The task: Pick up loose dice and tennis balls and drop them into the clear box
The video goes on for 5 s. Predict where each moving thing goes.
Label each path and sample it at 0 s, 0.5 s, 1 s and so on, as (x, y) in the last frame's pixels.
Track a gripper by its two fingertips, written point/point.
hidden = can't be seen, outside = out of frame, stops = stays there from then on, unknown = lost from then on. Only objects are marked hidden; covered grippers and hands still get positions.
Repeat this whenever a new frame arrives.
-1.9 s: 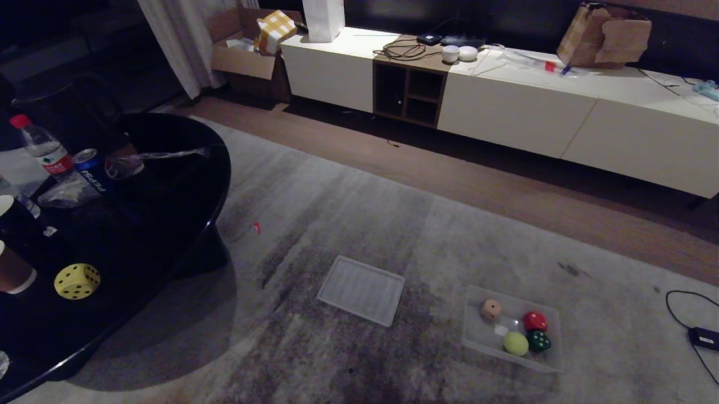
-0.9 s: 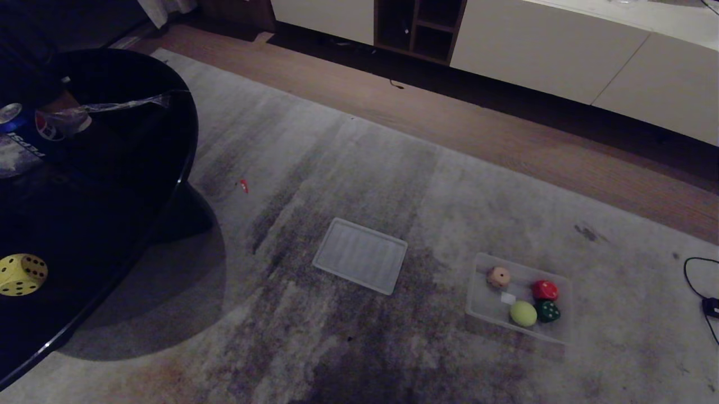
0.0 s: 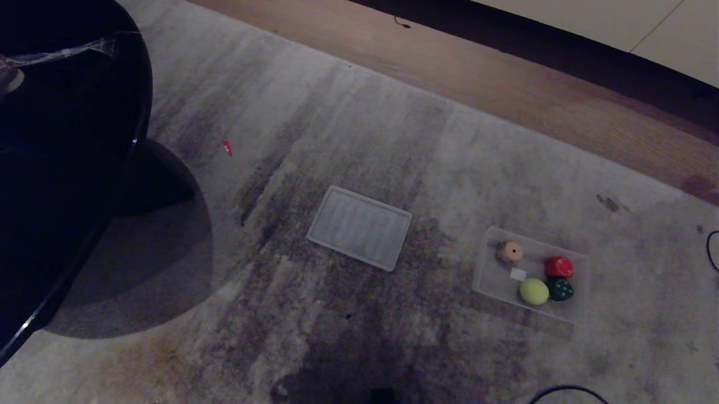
robot's right gripper: outside outside outside outside outside outside outside outside outside outside (636, 244)/(669, 256)

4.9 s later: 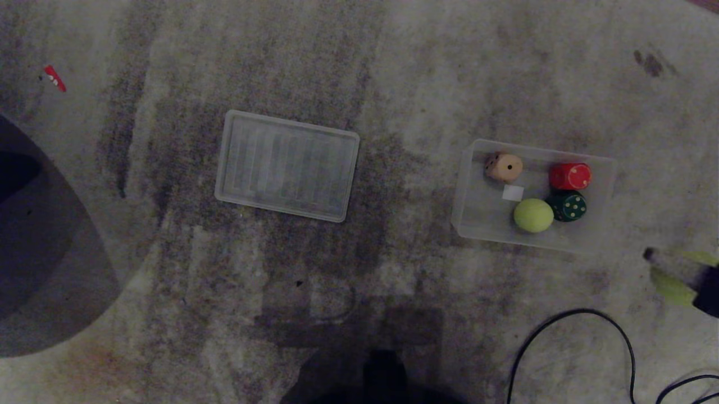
yellow-green tennis ball: (686, 278) (583, 217) (535, 199) (488, 204) (481, 188) (480, 187) (480, 187) (480, 187) (480, 188) (479, 189) (471, 198)
robot's right gripper: (653, 254)/(688, 267) (557, 189)/(579, 202) (530, 179)/(549, 198) (516, 184)/(544, 206) (557, 241)/(577, 249) (647, 340)/(648, 340) outside outside stops

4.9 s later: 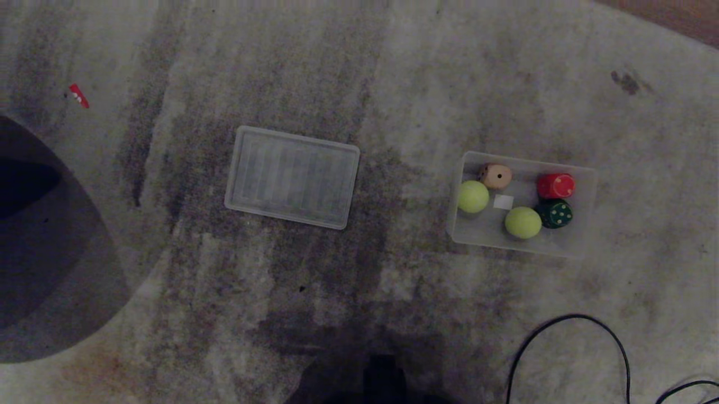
yellow-green tennis ball: (472, 196) (462, 209) (454, 223) (448, 237) (443, 251) (440, 266) (438, 280) (435, 295) (433, 311) (433, 327) (433, 339)
yellow die with black dots: hidden hidden hidden hidden hidden hidden hidden hidden (4, 341) (20, 344) (32, 345)

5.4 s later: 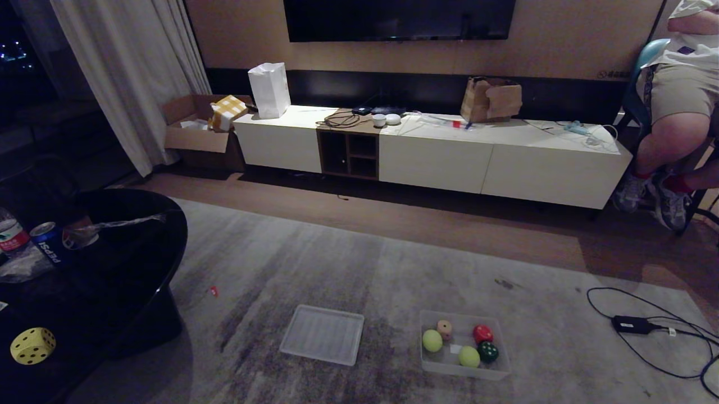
yellow-green tennis ball: (433, 340) (481, 360) (546, 393) hidden hidden hidden hidden hidden hidden hidden hidden
yellow die with black dots: (33, 346) (124, 295) (228, 248) (311, 227) (389, 220) (467, 226) (515, 237) (523, 250) (546, 281) (532, 284) (505, 277)

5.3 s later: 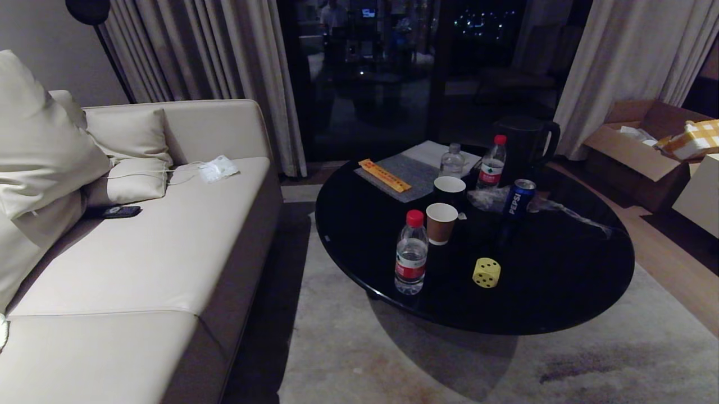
yellow die with black dots: (486, 273) (499, 294) (511, 316) (523, 335) (535, 334) (548, 335) (553, 336) stops
robot's right gripper: outside outside outside outside outside outside outside outside (695, 360)/(696, 360) (595, 330)/(607, 319) (565, 324)/(593, 298)

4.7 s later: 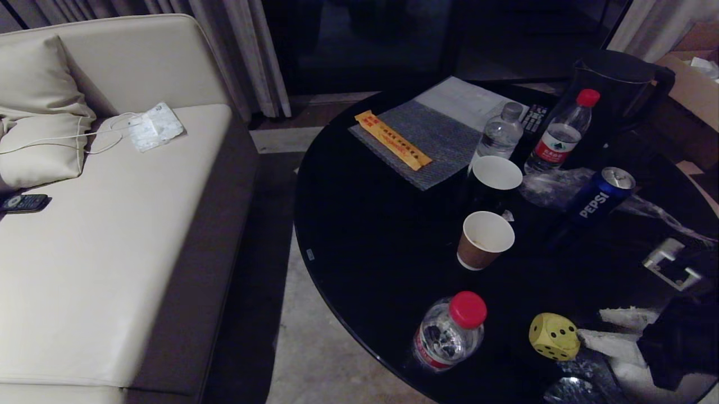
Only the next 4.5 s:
yellow die with black dots: (554, 337) (554, 337) (554, 337) (554, 336) (557, 332) (568, 325) (628, 316) hidden hidden hidden
robot's right gripper: (578, 331)/(599, 311) (553, 325)/(581, 296) (543, 344)/(567, 307) (541, 353)/(564, 314) (543, 348)/(558, 322) (549, 339)/(564, 320) (599, 309)/(627, 305) (699, 394)/outside outside outside

